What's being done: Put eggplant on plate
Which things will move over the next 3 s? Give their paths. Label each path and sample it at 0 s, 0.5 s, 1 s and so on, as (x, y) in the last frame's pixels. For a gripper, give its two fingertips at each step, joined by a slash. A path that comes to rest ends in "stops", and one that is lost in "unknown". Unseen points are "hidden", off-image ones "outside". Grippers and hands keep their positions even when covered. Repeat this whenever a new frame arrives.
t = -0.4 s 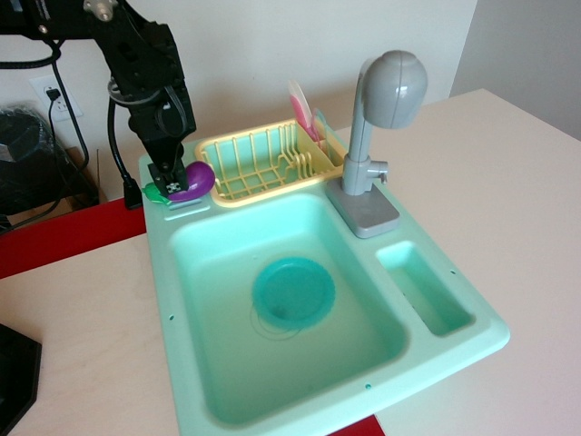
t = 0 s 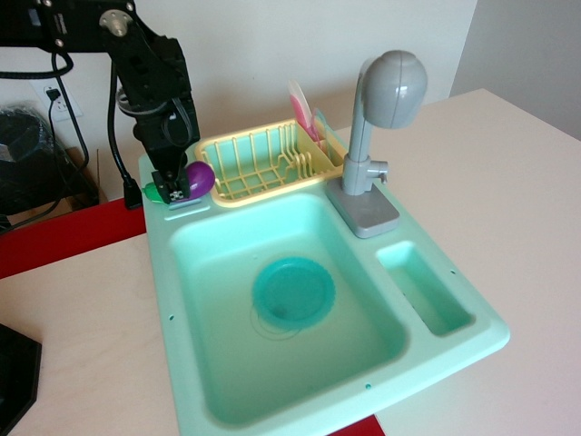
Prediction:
purple toy eggplant: (183, 183) (183, 184) (183, 185) (192, 183) (207, 178) (252, 216) (267, 287)
black robot gripper: (178, 200)/(168, 179) (190, 201)/(180, 176) (203, 202)/(191, 174) (216, 202)/(204, 172) (229, 202)/(218, 170) (275, 249)/(266, 210) (293, 334)/(285, 282)

